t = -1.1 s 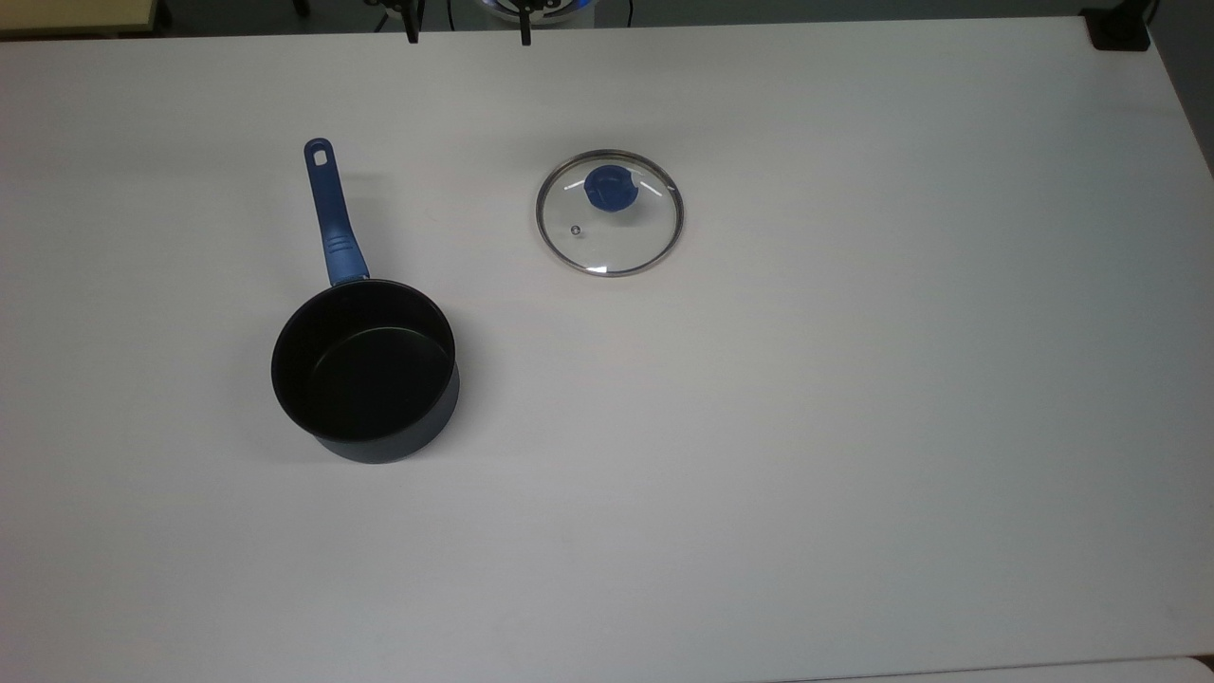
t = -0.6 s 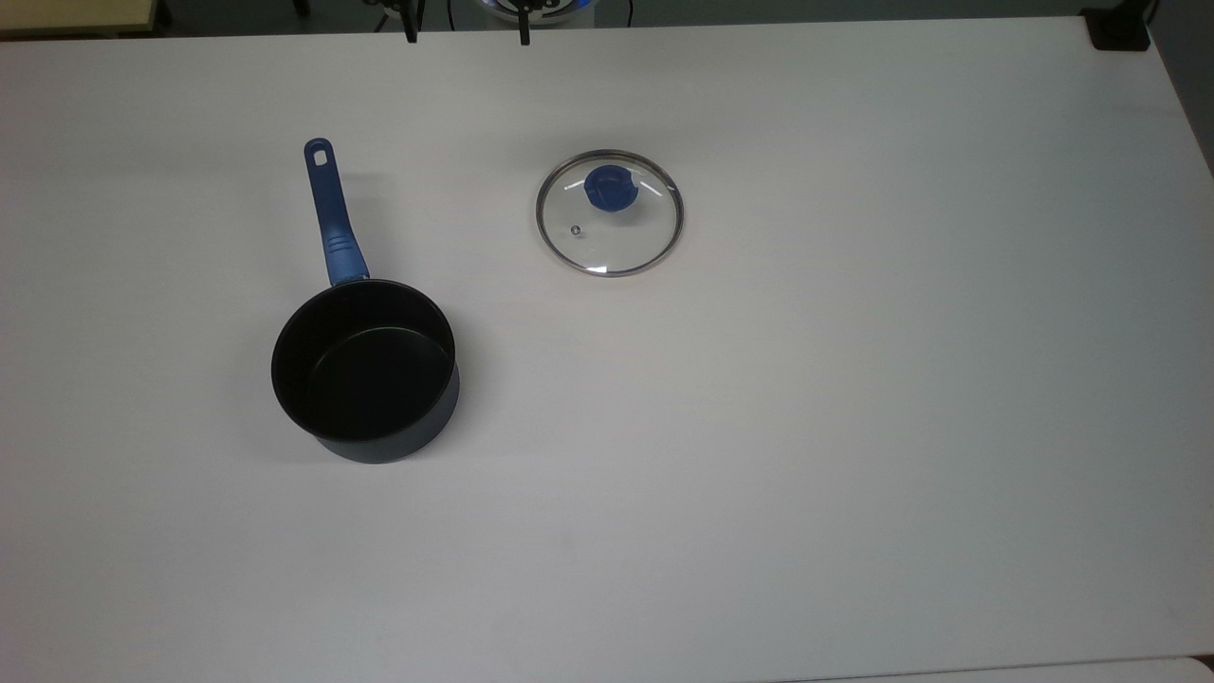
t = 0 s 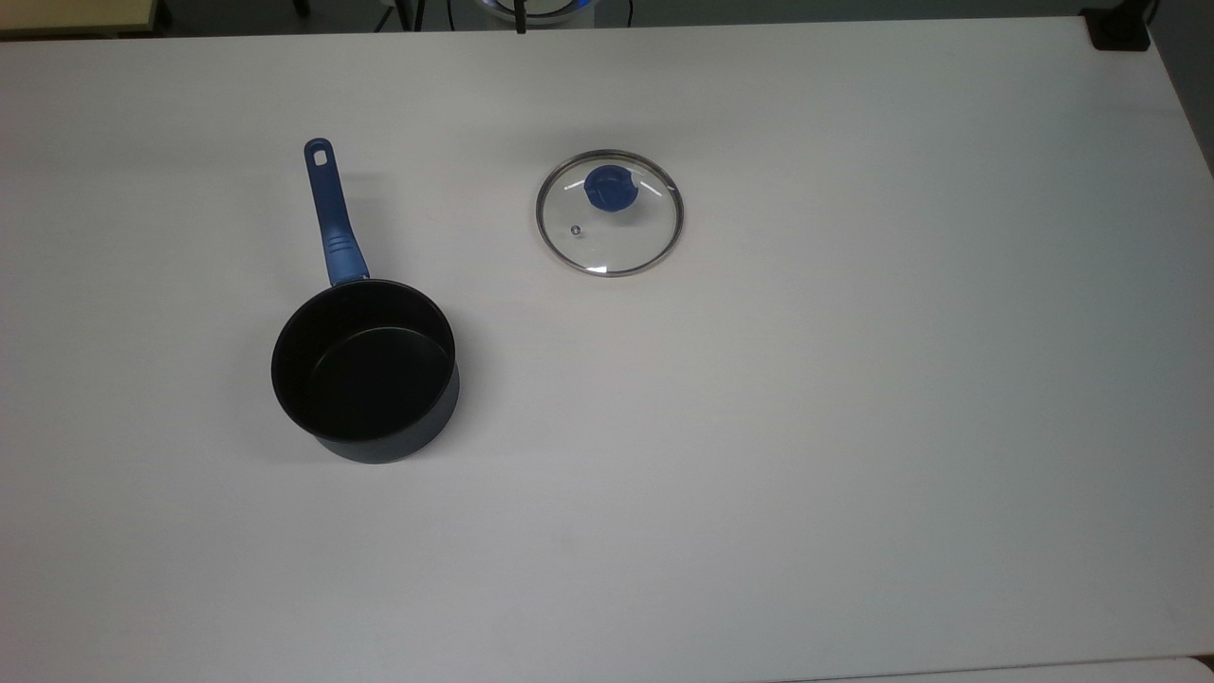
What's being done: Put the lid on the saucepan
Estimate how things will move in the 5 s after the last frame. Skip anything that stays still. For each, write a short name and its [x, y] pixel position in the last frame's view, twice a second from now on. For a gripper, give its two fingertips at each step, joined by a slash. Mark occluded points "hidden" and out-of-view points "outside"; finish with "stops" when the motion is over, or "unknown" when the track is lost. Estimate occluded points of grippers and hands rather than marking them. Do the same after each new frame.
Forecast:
glass lid with blue knob: [609, 211] [609, 211] [609, 211] [609, 211] [609, 211] [609, 211] [609, 211] [607, 211] [610, 204] [600, 173] [513, 168]
gripper: [414, 25]/[516, 27] [407, 23]/[510, 27] [432, 36]/[531, 34] [520, 90]/[604, 76] [560, 141]/[635, 123] [578, 178]/[645, 159] [582, 197]/[640, 180] [589, 197]/[634, 184] [590, 190]/[636, 177] [579, 146]/[630, 135] [484, 136]/[545, 132]

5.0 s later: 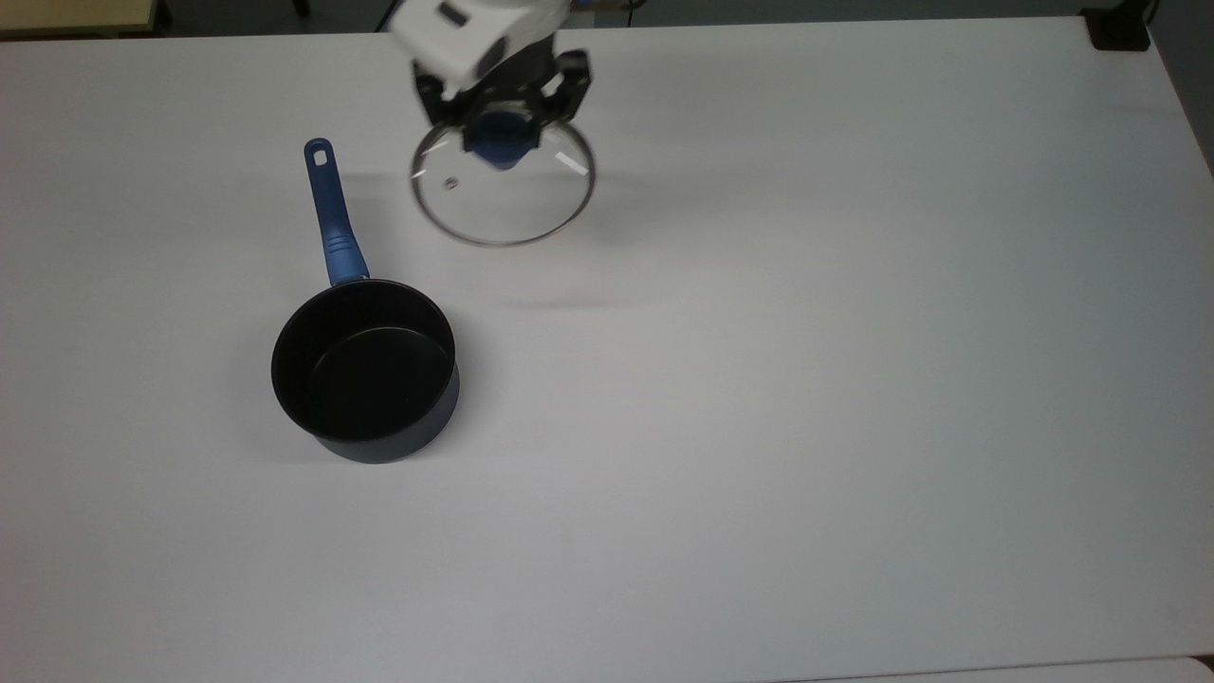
glass lid with blue knob: [503, 169] [422, 264] [394, 304] [390, 339] [383, 354] [379, 364] [377, 366] [372, 370] [364, 371] [360, 367] [362, 359]
gripper: [472, 142]/[533, 139] [388, 234]/[449, 235] [360, 275]/[421, 278] [357, 307]/[418, 310] [351, 322]/[411, 326] [344, 334]/[404, 339] [344, 336]/[404, 341] [339, 338]/[400, 344] [329, 343]/[389, 350] [323, 340]/[384, 344] [326, 331]/[387, 334]

